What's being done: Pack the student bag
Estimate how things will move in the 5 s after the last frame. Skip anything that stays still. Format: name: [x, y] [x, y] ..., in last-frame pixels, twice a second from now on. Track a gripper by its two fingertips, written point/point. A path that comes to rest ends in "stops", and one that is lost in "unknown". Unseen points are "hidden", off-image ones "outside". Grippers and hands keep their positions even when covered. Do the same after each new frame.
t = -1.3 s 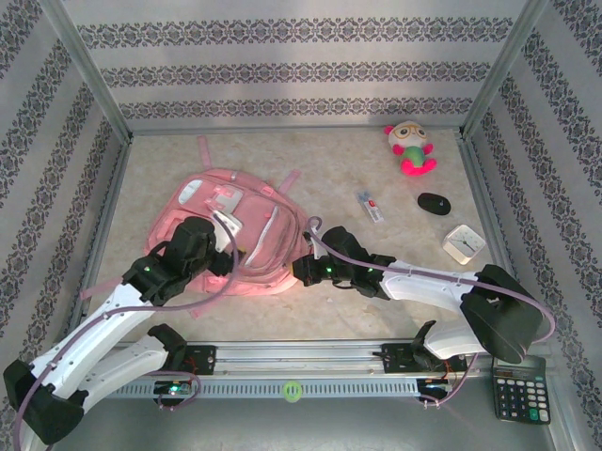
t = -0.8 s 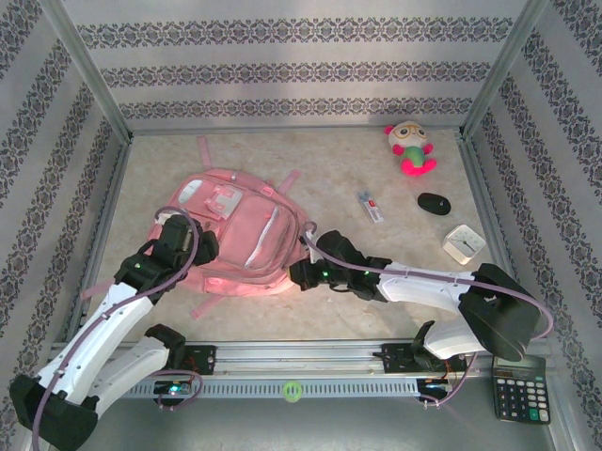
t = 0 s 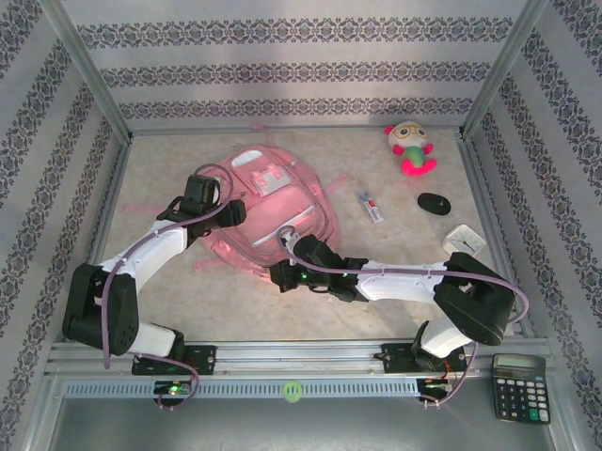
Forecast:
pink backpack: [271, 211] [270, 211] [268, 211] [267, 210] [268, 209] [269, 209] [257, 224] [253, 226] [252, 224] [249, 226] [248, 229]
robot's left gripper: [217, 213]/[240, 211] [239, 220]/[253, 242] [260, 245]/[260, 258] [251, 246]/[251, 247] [290, 232]/[290, 261] [293, 245]/[293, 249] [259, 252]/[259, 257] [260, 244]/[265, 273] [273, 259]/[274, 262] [246, 256]/[246, 261] [273, 245]/[279, 272]
robot's right gripper: [270, 272]/[270, 272] [273, 267]/[273, 267] [281, 267]/[281, 267] [311, 256]/[311, 256] [312, 258]/[312, 258] [315, 253]/[315, 253] [306, 259]/[306, 259] [288, 267]/[288, 267] [291, 263]/[291, 263] [305, 255]/[305, 255] [299, 260]/[299, 260]

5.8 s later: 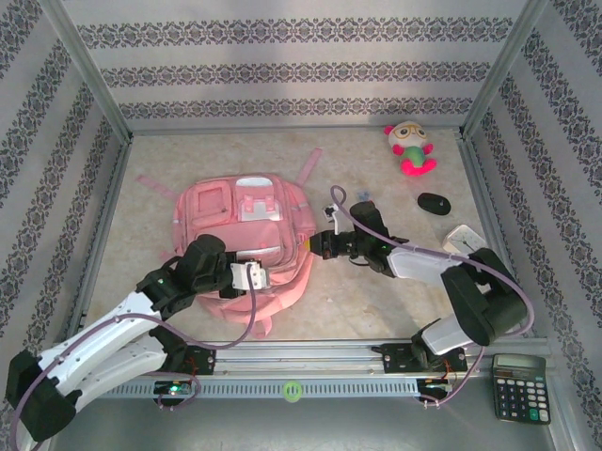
pink backpack: [245, 244] [244, 247] [245, 246] [248, 242] [257, 231] [258, 229] stops
robot's left gripper: [259, 269]/[259, 272] [257, 272]/[258, 275] [254, 249]/[263, 280] [218, 235]/[245, 247] [239, 216]/[266, 226] [250, 232]/[257, 259] [249, 243]/[249, 268] [249, 253]/[249, 254] [250, 252]/[251, 253] [251, 250]/[252, 251] [254, 243]/[254, 243]
robot's right gripper: [307, 243]/[307, 243] [298, 220]/[298, 220] [306, 236]/[317, 237] [289, 276]/[296, 277] [274, 273]/[286, 274] [302, 256]/[312, 242] [308, 259]/[311, 245] [291, 254]/[292, 240] [287, 243]/[289, 227] [285, 254]/[285, 245] [287, 243]/[287, 243]

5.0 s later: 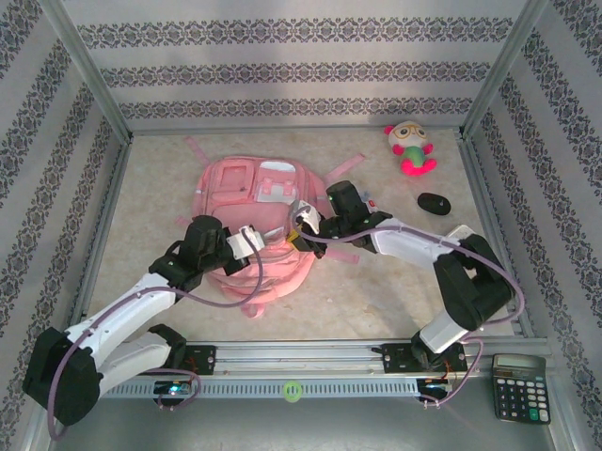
pink backpack: [261, 227] [267, 225] [271, 225] [274, 225] [291, 223] [293, 223] [283, 226] [269, 231] [256, 236] stops
robot's left gripper: [254, 242]/[255, 243] [265, 237]/[272, 244] [220, 203]/[245, 208] [240, 251]/[247, 246] [260, 239]/[263, 236] [227, 195]/[246, 182] [231, 195]/[245, 184] [221, 216]/[221, 216] [199, 231]/[199, 231] [201, 242]/[213, 228] [206, 253]/[216, 242]
robot's right gripper: [287, 243]/[287, 243] [291, 254]/[291, 254] [297, 249]/[297, 249] [304, 252]/[304, 252] [275, 259]/[275, 259] [274, 258]/[274, 258] [273, 259]/[273, 259] [288, 253]/[289, 253] [271, 272]/[271, 272] [282, 261]/[294, 262] [300, 240]/[310, 248]

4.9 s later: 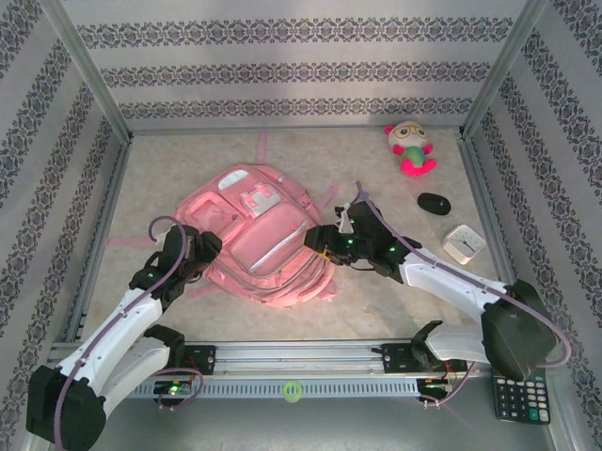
pink backpack: [258, 236] [258, 236] [260, 234] [263, 231] [264, 229] [262, 227] [259, 225] [259, 223] [261, 228] stops
robot's left gripper: [206, 252]/[216, 241] [206, 253]/[216, 243] [210, 245]/[211, 245] [208, 236]/[208, 236] [205, 200]/[221, 196] [227, 243]/[240, 245] [240, 263]/[252, 265] [236, 256]/[236, 256] [220, 252]/[221, 251] [230, 230]/[247, 248] [257, 225]/[260, 229]
robot's right gripper: [303, 242]/[314, 249] [297, 237]/[308, 249] [295, 238]/[301, 245] [284, 236]/[285, 236] [272, 224]/[272, 224] [265, 218]/[265, 218] [264, 217]/[264, 217] [266, 219]/[266, 219] [279, 222]/[279, 222] [272, 219]/[272, 219] [267, 216]/[270, 218]

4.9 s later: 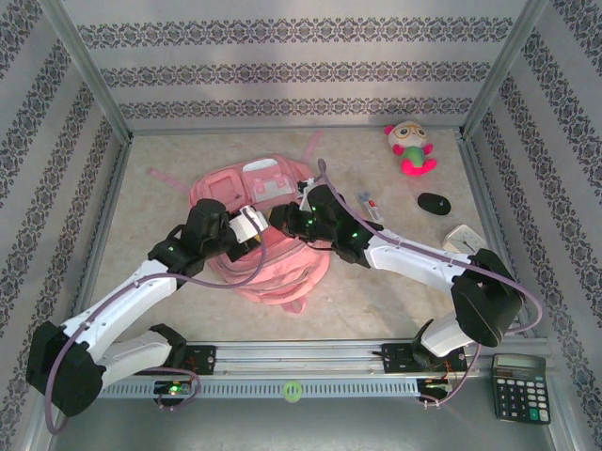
small blue and white stationery pack: [371, 207] hidden hidden [371, 207] [344, 221] [300, 244] hidden hidden hidden hidden hidden
robot's left gripper: [254, 221]/[262, 236] [257, 220]/[258, 221] [259, 220]/[260, 221] [259, 220]/[260, 221] [260, 217]/[261, 218] [263, 218]/[264, 219] [266, 219]/[266, 220] [257, 205]/[269, 214] [224, 230]/[242, 233] [228, 242]/[244, 241] [233, 233]/[244, 253]
robot's right gripper: [267, 218]/[267, 218] [332, 195]/[361, 199] [361, 209]/[384, 207] [367, 211]/[380, 209] [370, 201]/[380, 198] [311, 246]/[312, 233] [283, 238]/[279, 225] [288, 244]/[281, 219] [286, 264]/[277, 232] [284, 250]/[284, 249] [298, 231]/[298, 231]

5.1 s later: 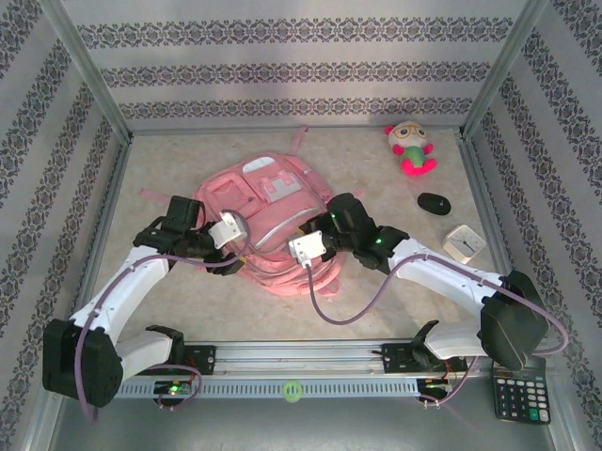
robot's left gripper: [235, 240]/[244, 261] [248, 254]/[251, 266] [253, 265]/[254, 270] [258, 270]/[258, 270] [280, 279]/[283, 287] [268, 241]/[271, 271] [271, 254]/[270, 265] [275, 252]/[275, 255] [275, 252]/[275, 254] [277, 252]/[277, 255] [276, 247]/[276, 249]
robot's right gripper: [299, 233]/[299, 233] [302, 240]/[313, 218] [317, 250]/[338, 253] [317, 255]/[326, 260] [317, 244]/[324, 249] [326, 228]/[339, 231] [309, 268]/[321, 258] [293, 284]/[303, 269] [294, 275]/[303, 258] [289, 266]/[296, 253] [293, 253]/[293, 253]

